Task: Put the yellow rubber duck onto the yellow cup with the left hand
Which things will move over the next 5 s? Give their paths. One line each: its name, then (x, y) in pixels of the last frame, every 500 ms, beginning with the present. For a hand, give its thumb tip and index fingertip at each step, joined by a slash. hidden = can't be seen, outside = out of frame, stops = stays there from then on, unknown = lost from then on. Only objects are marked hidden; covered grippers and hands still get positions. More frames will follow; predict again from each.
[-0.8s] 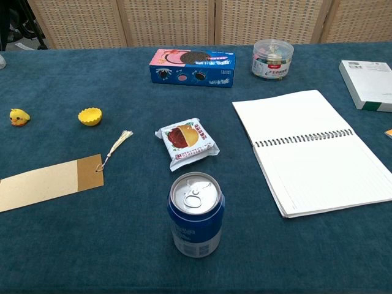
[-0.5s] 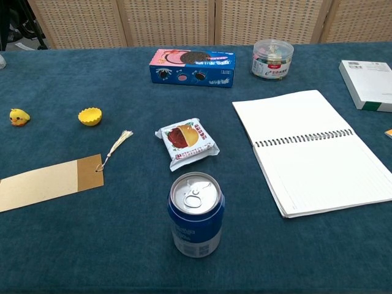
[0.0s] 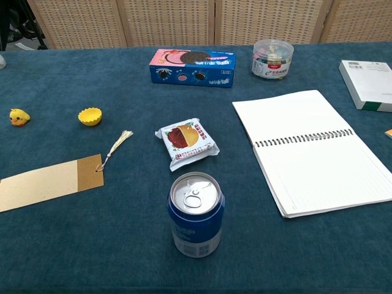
left robot hand: outside outside outside outside outside outside outside (0, 121)/(9, 103) (2, 122)/(16, 105) (7, 122)/(19, 109) (11, 123)/(21, 111)

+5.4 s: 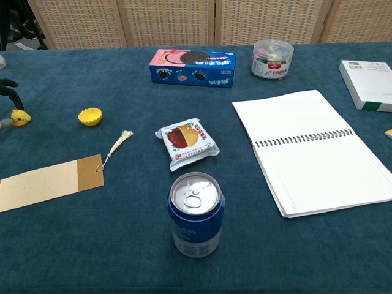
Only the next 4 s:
yellow rubber duck: (21, 118) (22, 114) (37, 104) (66, 98) (82, 102) (89, 110) (91, 113) stops
left robot hand: (12, 121)/(23, 111) (14, 117)/(24, 107) (29, 107)/(39, 97) (57, 102)/(67, 92) (75, 105)/(83, 95) (82, 112)/(90, 102) (81, 112)/(90, 88) (77, 106)/(87, 62) outside

